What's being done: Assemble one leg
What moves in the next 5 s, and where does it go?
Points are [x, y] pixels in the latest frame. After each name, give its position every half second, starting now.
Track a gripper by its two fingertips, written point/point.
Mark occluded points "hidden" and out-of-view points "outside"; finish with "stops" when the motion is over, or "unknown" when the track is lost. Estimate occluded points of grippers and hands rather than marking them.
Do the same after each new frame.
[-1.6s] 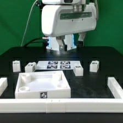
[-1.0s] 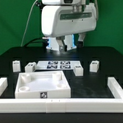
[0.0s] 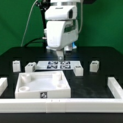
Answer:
white square tabletop: [43, 85] [43, 85] [43, 85] [43, 85] [43, 85] [42, 85] [41, 86] [40, 86] [46, 86] [66, 87] [80, 88]
robot gripper: [61, 62]/[68, 56] [59, 63]/[63, 57] [57, 66]/[58, 59] [53, 70]/[55, 63] [48, 77]/[50, 69] [46, 80]/[47, 73] [48, 78]/[48, 75] [48, 77]/[48, 76] [54, 77]/[55, 76] [72, 78]/[71, 77] [84, 80]/[83, 77]

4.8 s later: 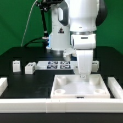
white square tabletop: [80, 88] [82, 89] [83, 89] [85, 90] stops
robot gripper: [83, 79]/[82, 77] [85, 80]/[83, 77] [86, 82]/[84, 76] [87, 83]/[85, 76] [88, 75]/[85, 68] [88, 67]/[85, 61] [84, 66]/[91, 61] [80, 65]/[97, 61] [81, 64]/[100, 62] [81, 63]/[102, 63] [82, 63]/[102, 63]

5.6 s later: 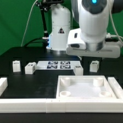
white table leg with tags: [94, 66] [94, 66] [94, 66] [94, 66] [94, 66] [94, 66] [93, 59] [94, 57] [97, 58] [100, 57] [100, 58]
robot gripper: [82, 61]/[101, 62] [83, 63]/[101, 64] [83, 65]/[102, 66] [86, 66]/[100, 67] [88, 66]/[98, 67] [89, 66]/[97, 67] [88, 59]/[96, 59] [90, 57]/[98, 57] [92, 58]/[101, 57] [94, 55]/[105, 54] [94, 56]/[105, 55]

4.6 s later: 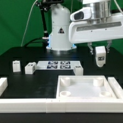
white table leg with tags: [101, 56] [100, 59] [100, 61] [100, 63] [101, 68] [102, 73] [105, 78] [107, 80] [107, 81] [105, 81] [105, 81]
robot gripper: [95, 55]/[106, 53] [94, 57]/[105, 55] [94, 59]/[105, 57] [93, 62]/[105, 60] [93, 66]/[106, 64] [94, 71]/[106, 68] [97, 75]/[109, 73] [100, 78]/[112, 75] [98, 79]/[114, 76] [94, 80]/[117, 76] [94, 80]/[117, 76]

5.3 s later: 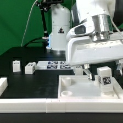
white square tabletop: [86, 90] [86, 90] [86, 90] [86, 90] [88, 90] [89, 90] stops
white table leg with tags: [105, 81] [105, 81] [105, 81] [104, 81] [107, 81] [108, 81] stops
robot gripper: [94, 80]/[117, 76] [93, 81]/[117, 75] [94, 81]/[115, 75] [99, 80]/[111, 77] [99, 78]/[110, 79] [99, 77]/[109, 81] [100, 77]/[110, 82] [97, 77]/[120, 82] [98, 79]/[122, 79] [99, 81]/[122, 77] [103, 80]/[117, 78]

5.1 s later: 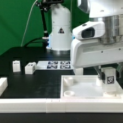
robot gripper: [104, 80]/[116, 78] [102, 80]/[116, 80] [101, 79]/[113, 82] [102, 78]/[112, 83] [102, 76]/[118, 83] [99, 78]/[122, 82] [97, 81]/[122, 80] [98, 82]/[121, 78] [100, 81]/[118, 80] [102, 80]/[115, 81] [102, 79]/[114, 83]

